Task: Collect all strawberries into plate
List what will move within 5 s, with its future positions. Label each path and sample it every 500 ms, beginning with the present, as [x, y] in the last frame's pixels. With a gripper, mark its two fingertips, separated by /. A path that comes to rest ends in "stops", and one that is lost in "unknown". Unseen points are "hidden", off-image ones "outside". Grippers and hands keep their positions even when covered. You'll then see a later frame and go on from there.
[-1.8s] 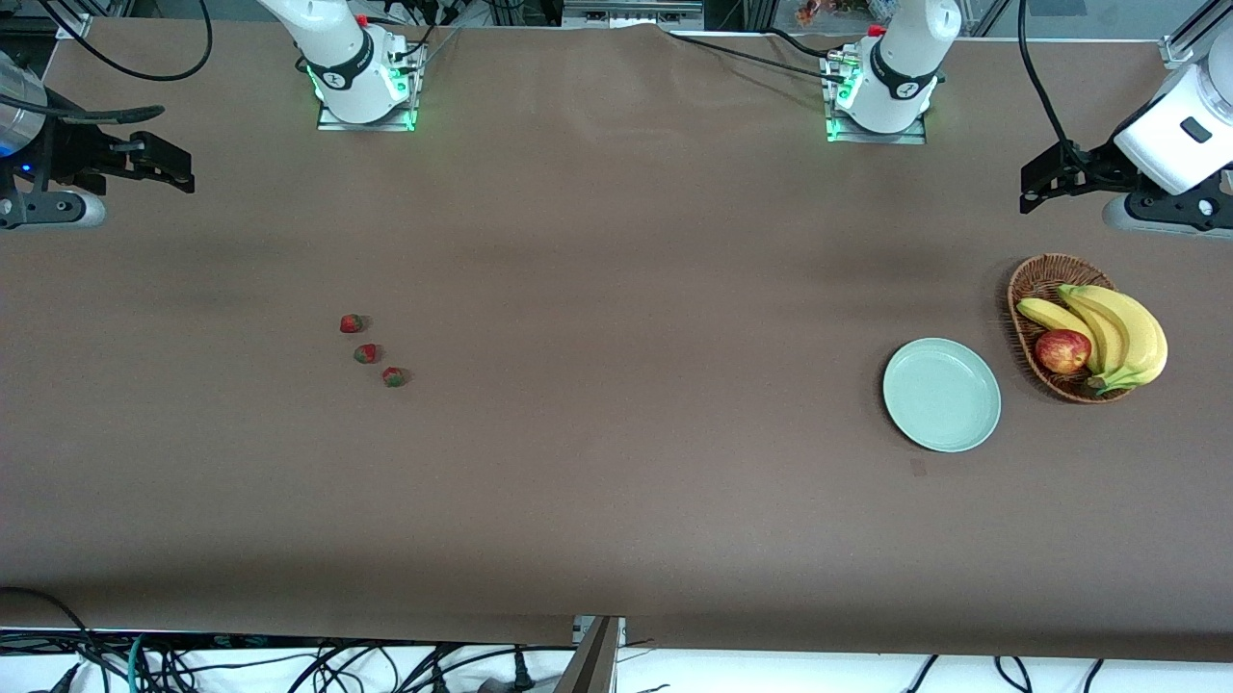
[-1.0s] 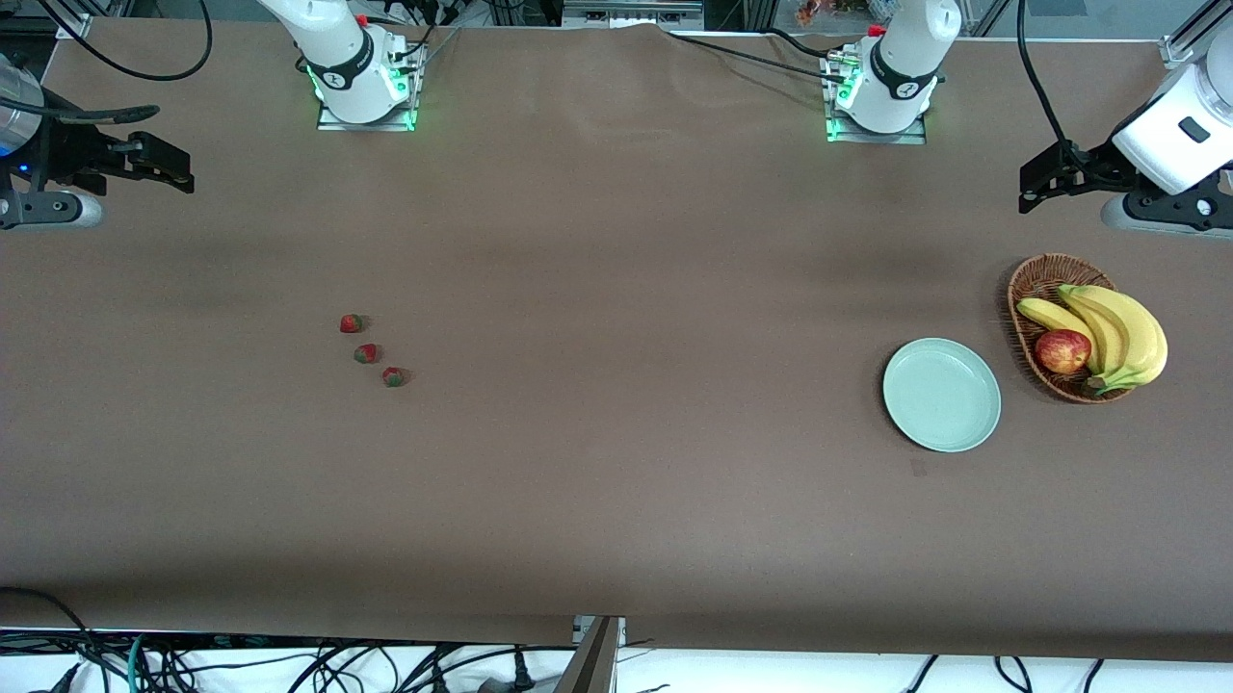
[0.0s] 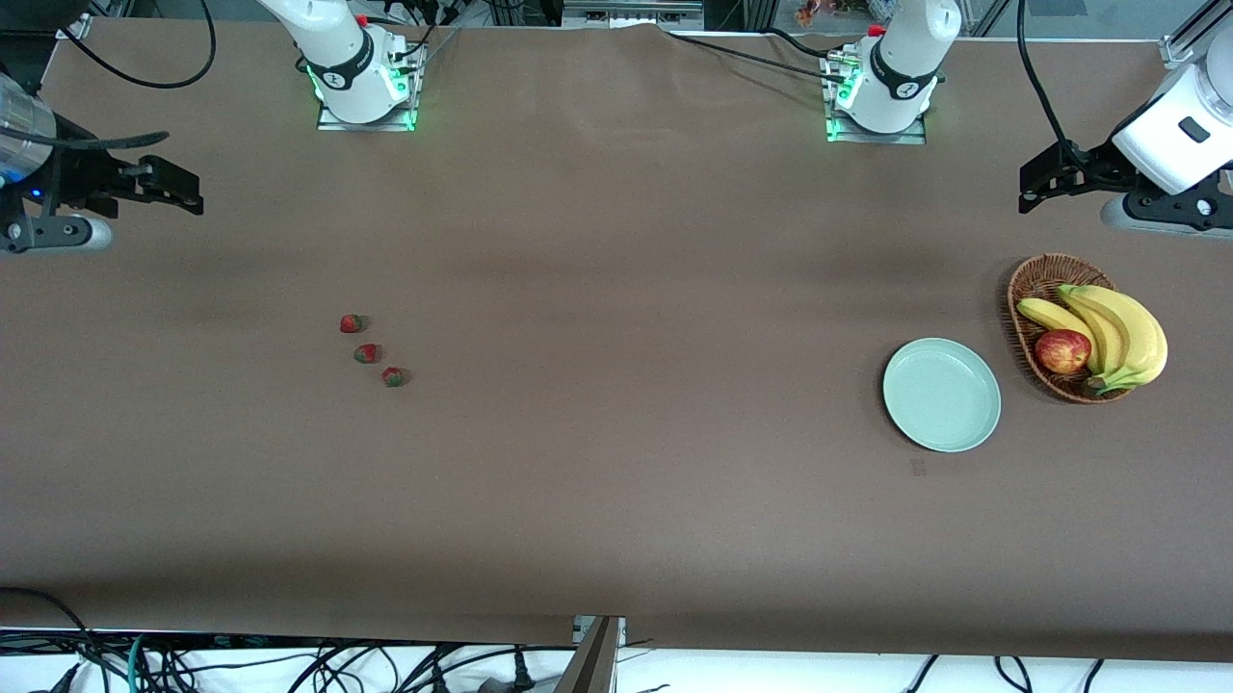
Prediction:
red strawberry: [393, 377] [393, 377] [393, 377] hidden hidden hidden hidden hidden hidden [713, 331] [716, 331]
robot's right gripper: [122, 213]/[199, 210] [182, 272]/[250, 267] [279, 344]/[337, 336] [340, 370]/[393, 359] [367, 374]/[416, 363] [370, 378]/[416, 368] [387, 376]/[404, 372] [417, 383]/[433, 379] [576, 357]/[592, 360] [693, 341]/[708, 344] [717, 327]/[733, 329]

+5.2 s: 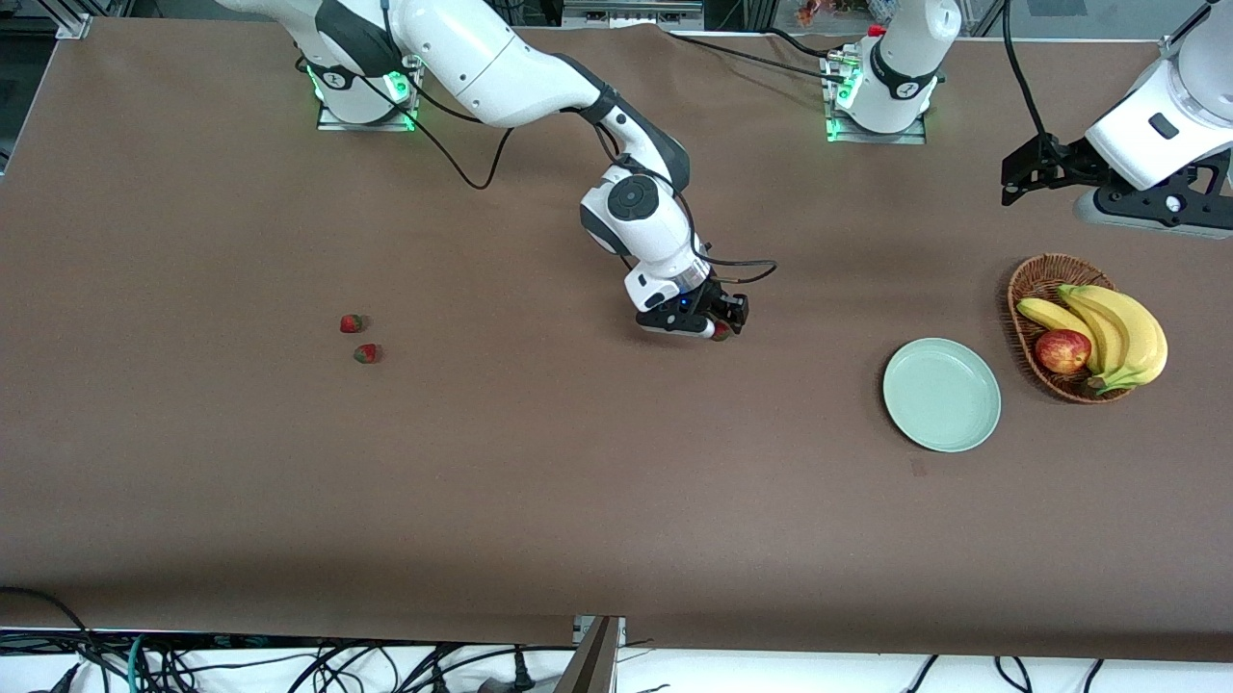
robot's left gripper: [1006, 198]/[1086, 209] [970, 237]/[1041, 248] [831, 323]/[889, 329] [728, 343]/[780, 339] [690, 331]/[737, 325] [703, 333]/[725, 330] [716, 340]/[731, 338] [824, 358]/[842, 360] [946, 390]/[962, 398] [953, 396]/[968, 405] [939, 391]/[982, 419]
robot's right gripper: [711, 329]/[738, 332] [642, 358]/[692, 369] [487, 370]/[545, 369] [357, 376]/[413, 371] [347, 377]/[401, 371] [354, 368]/[404, 362] [338, 362]/[388, 354] [351, 356]/[381, 351] [359, 353]/[375, 351] [453, 357]/[469, 356] [609, 357]/[625, 360]

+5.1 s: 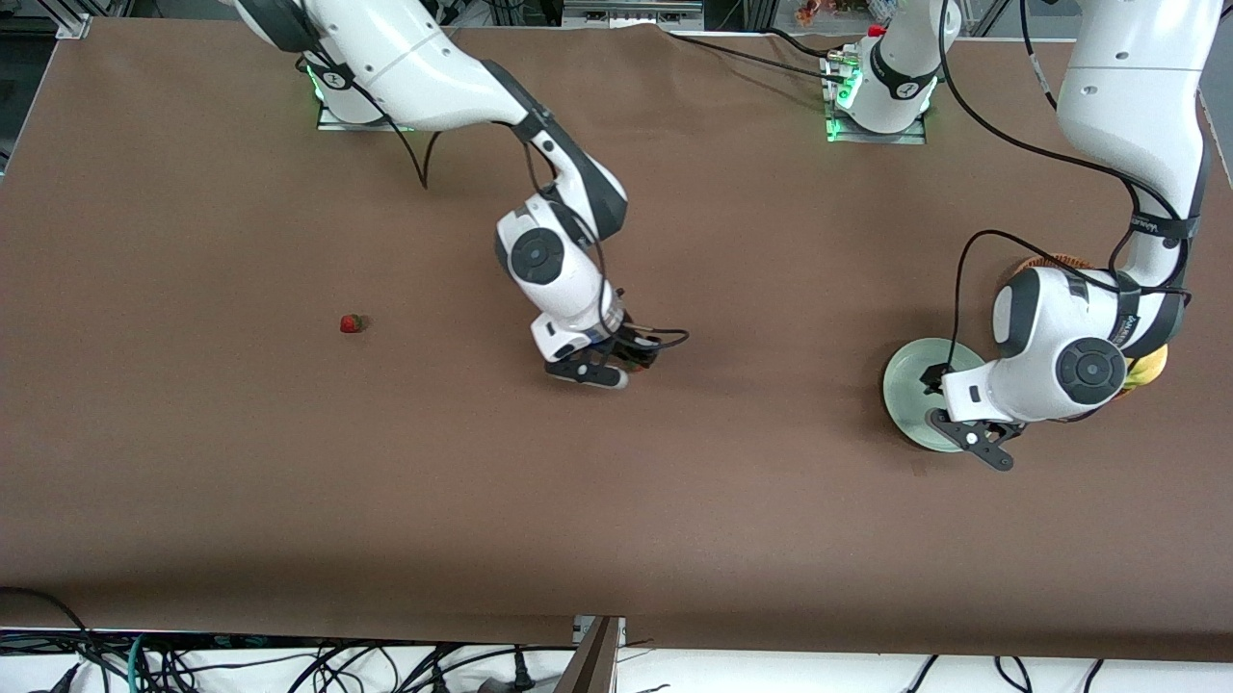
red strawberry: hidden [703, 352] [731, 370] [761, 417] [763, 420] hidden hidden hidden [932, 391] [921, 402] hidden
red strawberry: [353, 323] [353, 323] [353, 323] [353, 323] [353, 323] [353, 323] [353, 323] [353, 323] [353, 323] [353, 323] [447, 346]
robot's left gripper: [931, 390]/[976, 421] [857, 375]/[905, 401] [807, 367]/[853, 382] [780, 373]/[826, 388] [757, 403]/[805, 426] [737, 405]/[782, 429] [756, 419]/[772, 427] [812, 411]/[829, 418] [910, 396]/[926, 405] [912, 396]/[937, 412] [895, 389]/[939, 416]
robot's right gripper: [628, 362]/[644, 365] [705, 350]/[720, 352] [706, 353]/[739, 355] [626, 370]/[678, 376] [463, 371]/[519, 372] [329, 371]/[385, 364] [300, 362]/[352, 355] [312, 334]/[360, 327] [327, 325]/[360, 321] [335, 324]/[354, 321] [411, 354]/[431, 352]

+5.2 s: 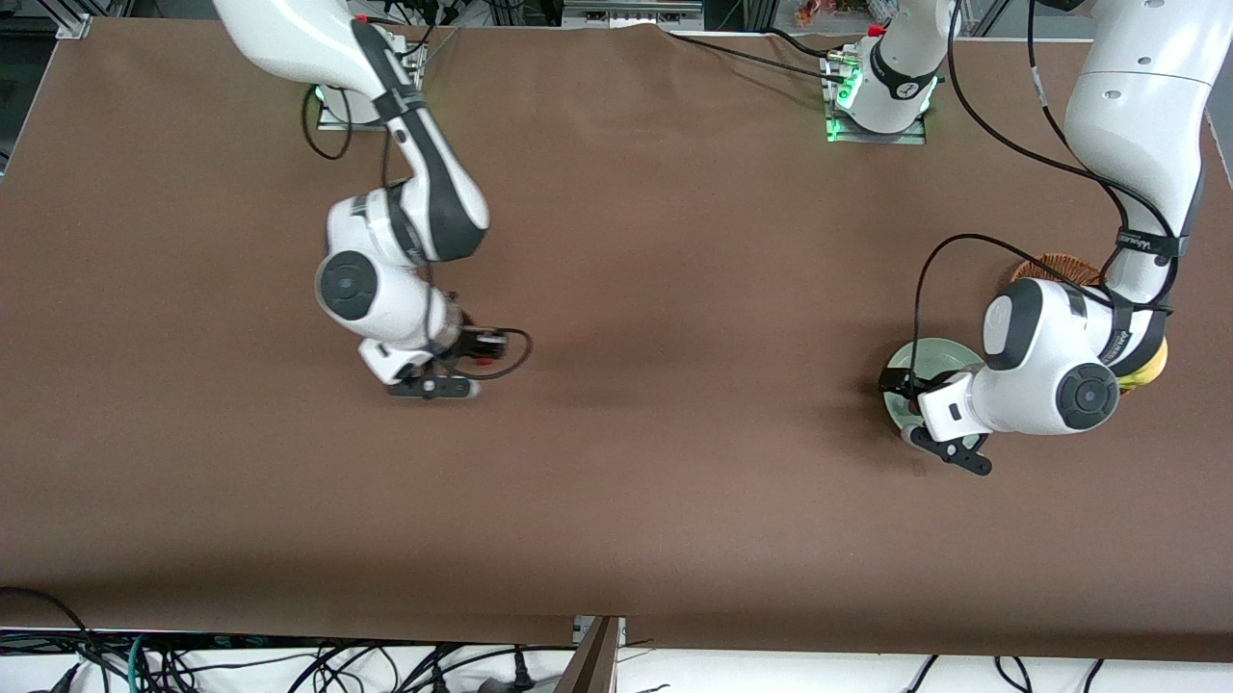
red strawberry: [484, 354] [634, 363] [712, 361] hidden hidden hidden hidden hidden hidden hidden hidden
robot's left gripper: [883, 385]/[929, 408] [827, 376]/[877, 384] [820, 375]/[870, 380] [785, 373]/[834, 372] [769, 380]/[817, 373] [711, 370]/[754, 353] [704, 372]/[750, 360] [705, 373]/[736, 366] [714, 375]/[729, 371] [759, 375]/[776, 371] [893, 386]/[913, 389]
robot's right gripper: [476, 354]/[496, 355] [634, 368]/[652, 372] [718, 354]/[735, 357] [710, 359]/[743, 364] [607, 365]/[661, 375] [416, 351]/[478, 349] [195, 300]/[270, 301] [156, 237]/[234, 234] [117, 201]/[200, 199] stops

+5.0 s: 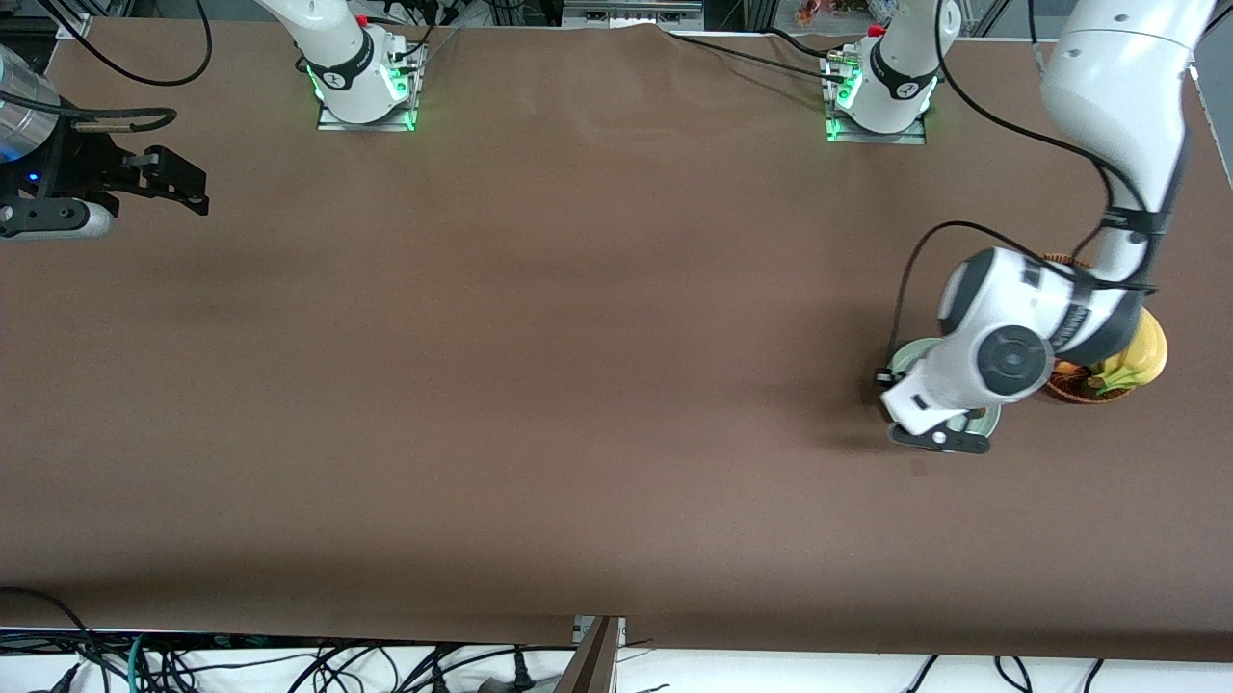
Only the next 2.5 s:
robot's left gripper: [898, 387]/[917, 389] [960, 381]/[987, 389] [933, 392]/[990, 413] [990, 368]/[1060, 387] [1024, 249]/[1105, 266] [1025, 231]/[1109, 242]

